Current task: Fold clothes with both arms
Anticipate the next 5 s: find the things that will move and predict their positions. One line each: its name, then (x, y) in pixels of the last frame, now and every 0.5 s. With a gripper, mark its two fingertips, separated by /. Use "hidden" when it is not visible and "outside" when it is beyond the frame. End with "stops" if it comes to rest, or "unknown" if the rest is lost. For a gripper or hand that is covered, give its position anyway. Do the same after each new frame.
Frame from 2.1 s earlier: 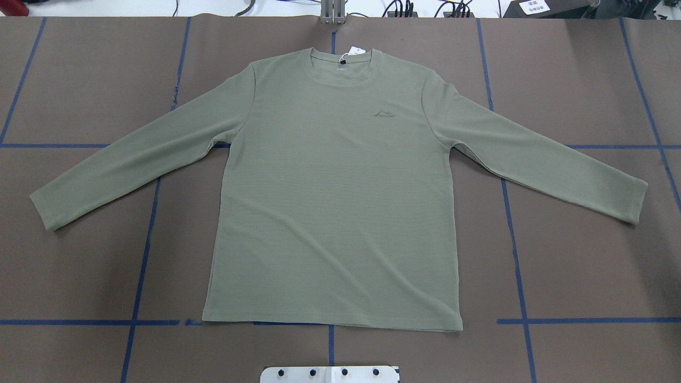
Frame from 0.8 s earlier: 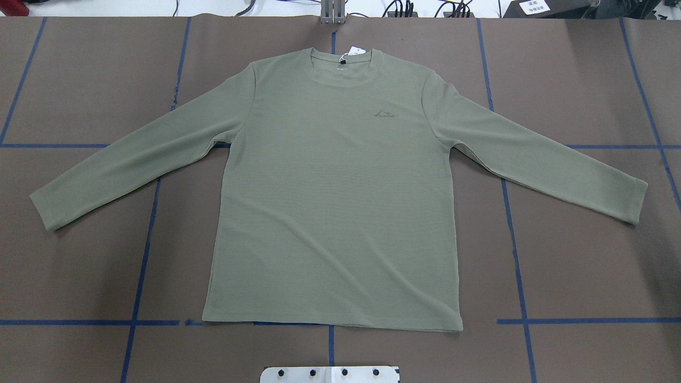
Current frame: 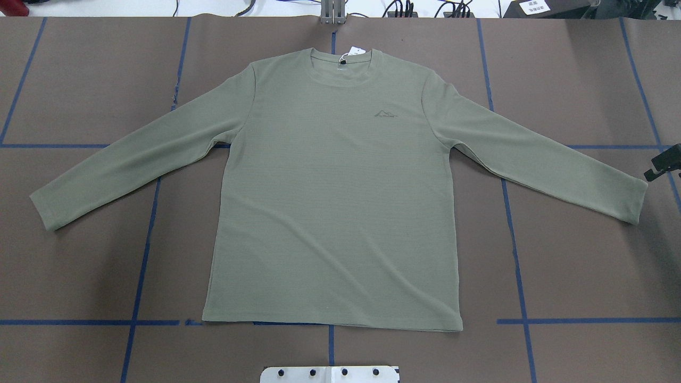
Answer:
green long-sleeve shirt: (336, 186) (336, 186) (336, 186) (336, 186) (336, 186) (336, 186) (336, 186) (333, 186) (324, 187) (316, 188) (310, 189)
robot's right gripper: (647, 178)/(679, 178) (637, 179)/(667, 179) (631, 182)/(661, 184) (632, 186)/(658, 188) (634, 189)/(654, 190) (636, 190)/(649, 190) (635, 181)/(636, 181) (609, 159)/(610, 159) (477, 129)/(478, 129) (317, 104)/(318, 105) (248, 126)/(249, 126)

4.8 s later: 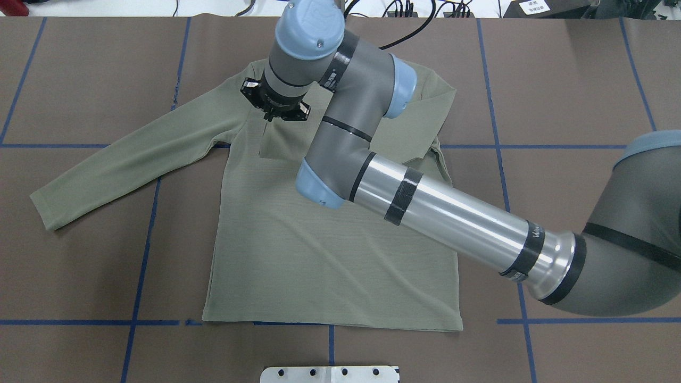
robot's left gripper: outside outside outside outside/(21, 159) (5, 177)/(34, 178) (15, 185)/(40, 186) (21, 188)/(44, 189) (26, 192)/(46, 193) (27, 195)/(47, 196) (30, 196)/(45, 197) (38, 198)/(38, 198)
robot's right gripper: (267, 117)/(268, 118) (237, 129)/(239, 130) (216, 121)/(250, 133) (317, 102)/(352, 121) (412, 94)/(446, 114) (435, 97)/(469, 115) (441, 98)/(475, 116) (440, 97)/(475, 115) (439, 97)/(474, 115) (441, 98)/(476, 115) (446, 100)/(481, 118)

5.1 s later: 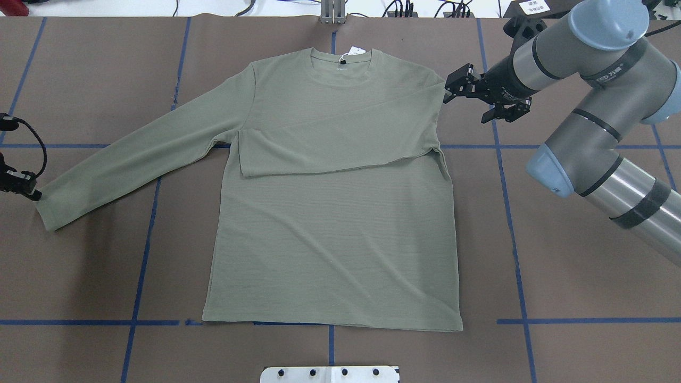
green long-sleeve shirt: (309, 189) (309, 189) (309, 189) (309, 189) (309, 189) (309, 189) (309, 189) (311, 189) (322, 190) (334, 191) (335, 192)
robot's left gripper: (38, 197)/(38, 197) (29, 201)/(38, 201) (27, 201)/(43, 202) (27, 200)/(44, 201) (26, 199)/(45, 201) (29, 200)/(45, 201) (41, 198)/(43, 199) (73, 181)/(73, 181) (178, 159)/(179, 159) (327, 147)/(328, 146) (416, 129)/(417, 129)
robot's right gripper: (446, 100)/(481, 118) (447, 100)/(482, 118) (449, 101)/(484, 119) (449, 101)/(484, 119) (450, 101)/(485, 119) (451, 101)/(486, 119) (454, 103)/(489, 121) (480, 99)/(515, 119) (571, 94)/(605, 114) (609, 106)/(644, 124) (614, 108)/(650, 127)

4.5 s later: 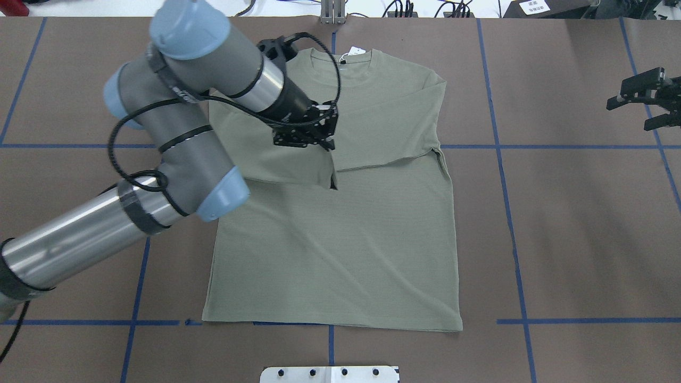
robot's left gripper: (330, 146)/(331, 146) (417, 130)/(418, 129) (433, 153)/(437, 151) (412, 174)/(444, 160) (350, 192)/(386, 177) (321, 195)/(355, 181) (312, 196)/(346, 182) (306, 198)/(340, 184) stops
robot's right gripper: (609, 106)/(644, 125) (614, 108)/(650, 127) (615, 108)/(650, 128) (597, 119)/(633, 137) (524, 162)/(561, 179) (467, 226)/(505, 245) (440, 292)/(476, 316) (440, 306)/(473, 330) (439, 309)/(469, 332) (444, 315)/(470, 335) (453, 328)/(456, 331)

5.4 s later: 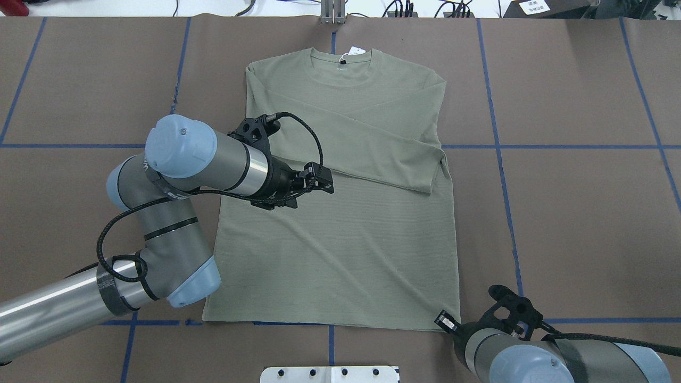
green long-sleeve shirt: (336, 193) (336, 193) (336, 193) (336, 193) (336, 193) (336, 193) (340, 195) (341, 187) (342, 176) (343, 165) (340, 150)
robot's left gripper: (296, 204)/(329, 191) (262, 250)/(297, 235) (208, 293)/(242, 280) (202, 313)/(233, 301) (197, 316)/(224, 305) (210, 315)/(215, 314) (224, 328)/(225, 327) (221, 337)/(222, 337) (220, 303)/(222, 302) (235, 197)/(236, 196) (223, 127)/(224, 126)
robot's right gripper: (453, 329)/(454, 330) (453, 328)/(454, 329) (453, 326)/(453, 326) (452, 324)/(453, 324) (453, 323)/(453, 323) (452, 322)/(453, 322) (452, 315)/(453, 316) (471, 323)/(471, 324) (475, 284)/(476, 284) (460, 193)/(461, 193) (456, 121)/(457, 122)

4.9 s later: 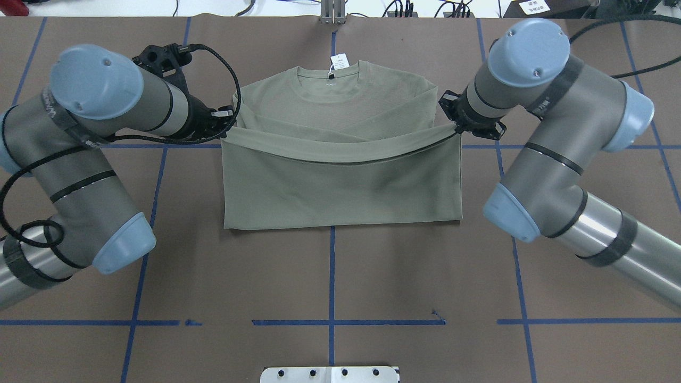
robot's left gripper: (222, 134)/(224, 133) (226, 104)/(227, 104) (228, 95)/(229, 95) (229, 92)/(230, 92) (222, 88)/(236, 83) (228, 80)/(244, 74) (229, 83)/(245, 77) (225, 77)/(241, 71) (222, 74)/(237, 68) stops
robot's right gripper: (459, 128)/(459, 128) (451, 94)/(452, 94) (448, 86)/(448, 86) (444, 84)/(446, 86) (430, 72)/(450, 85) (442, 109)/(466, 128) (439, 160)/(461, 182) (442, 186)/(463, 206) (447, 194)/(451, 198) (453, 197)/(453, 197) (456, 189)/(462, 195)

